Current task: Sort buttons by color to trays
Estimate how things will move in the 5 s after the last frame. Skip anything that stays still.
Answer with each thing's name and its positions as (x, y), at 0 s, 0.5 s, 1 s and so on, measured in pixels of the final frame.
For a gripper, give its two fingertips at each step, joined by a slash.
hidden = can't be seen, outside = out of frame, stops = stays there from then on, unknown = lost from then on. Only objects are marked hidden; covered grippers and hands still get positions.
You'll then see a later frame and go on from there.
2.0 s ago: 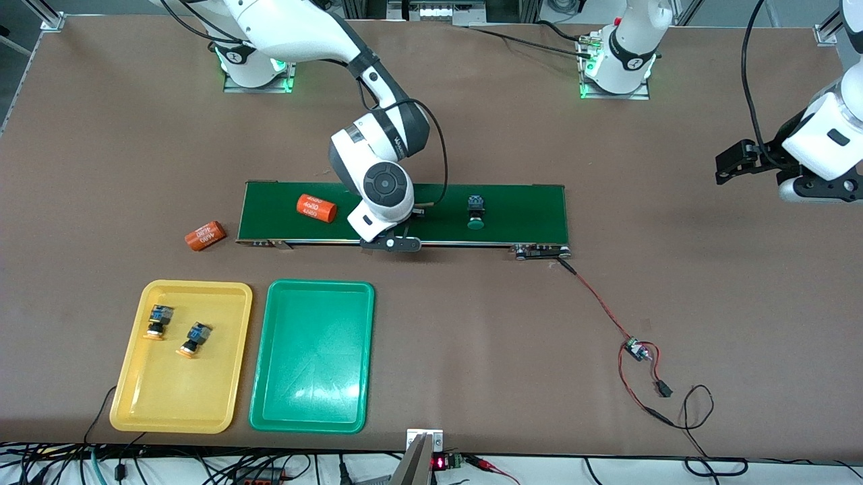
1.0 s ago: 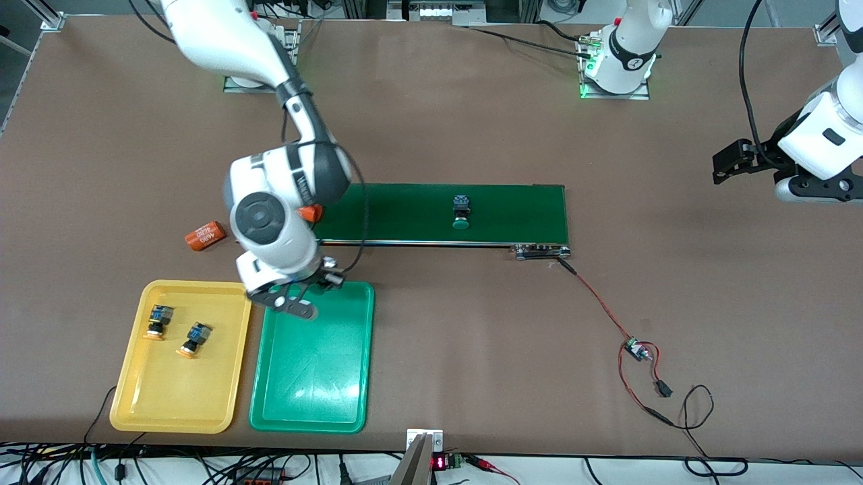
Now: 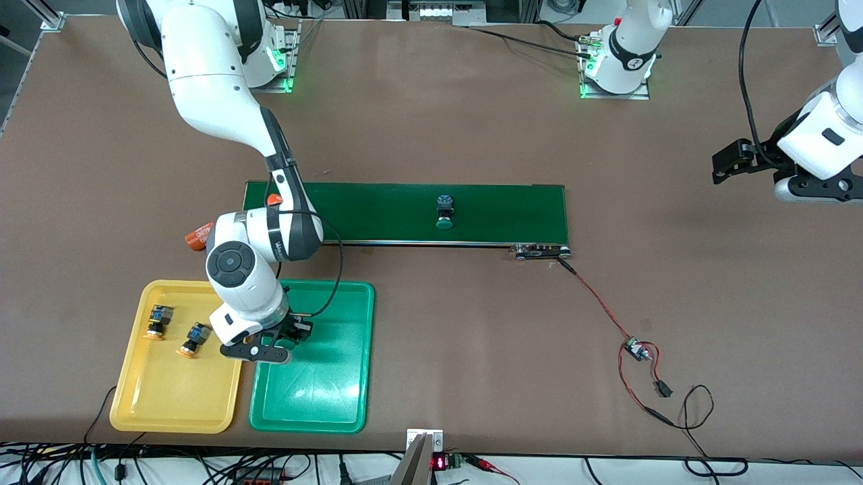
green push button: (445, 212) (436, 212) (428, 212) (419, 212) (413, 212) hidden hidden hidden hidden hidden hidden
orange cylinder: (285, 205) (275, 205) hidden hidden (250, 206) (239, 209) (225, 207) (213, 195) (218, 189) (221, 186) (222, 183)
robot's right gripper: (281, 340)/(295, 342) (286, 338)/(301, 339) (273, 333)/(312, 336) (304, 286)/(345, 288) (362, 231)/(400, 241) (379, 202)/(414, 213) (373, 199)/(399, 205) (379, 202)/(382, 203) (377, 203)/(380, 204) (374, 209)/(376, 209) (332, 228)/(337, 229)

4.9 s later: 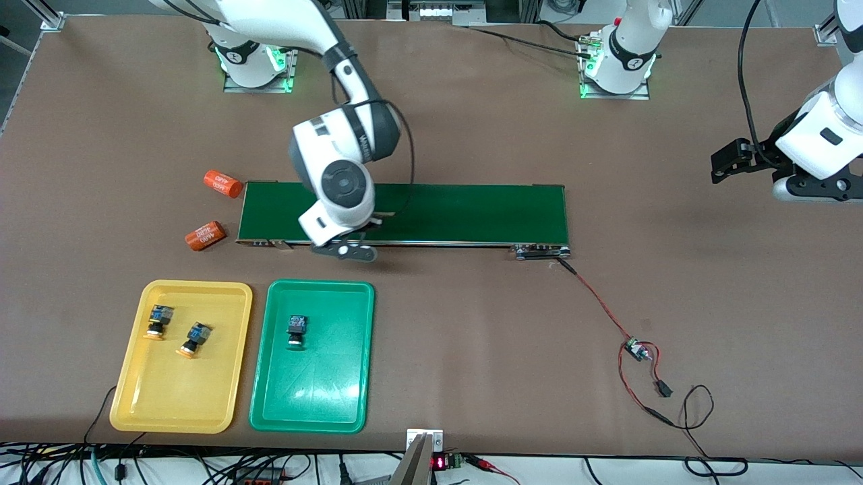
robot's right gripper: (349, 225)/(353, 226) (332, 223)/(338, 224) (331, 213)/(344, 215) (319, 212)/(344, 215) (315, 218)/(334, 219) (318, 220)/(331, 221) (302, 259)/(317, 260) (300, 316)/(314, 317) (310, 337)/(323, 339) (313, 345)/(326, 346) (305, 341)/(337, 344)

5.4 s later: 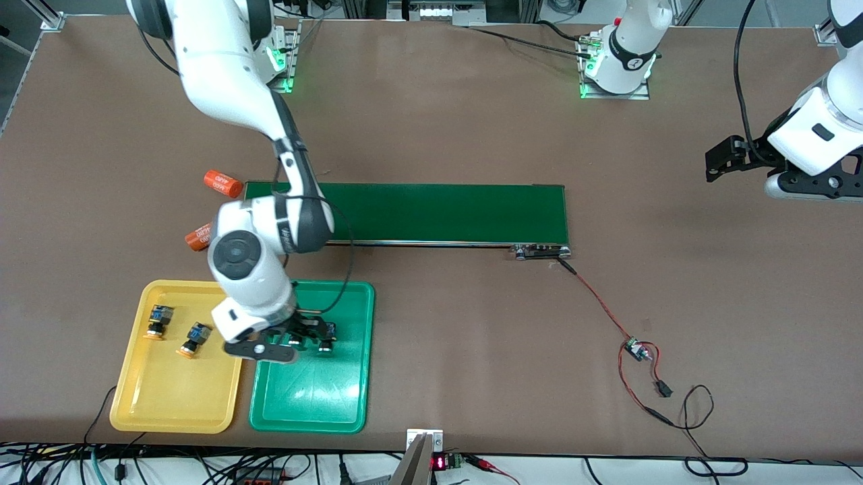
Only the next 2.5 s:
robot's right gripper: (271, 333)/(311, 339) (221, 313)/(267, 317) (126, 302)/(179, 306) (44, 250)/(99, 252) (26, 210)/(79, 213) (25, 181)/(79, 186)

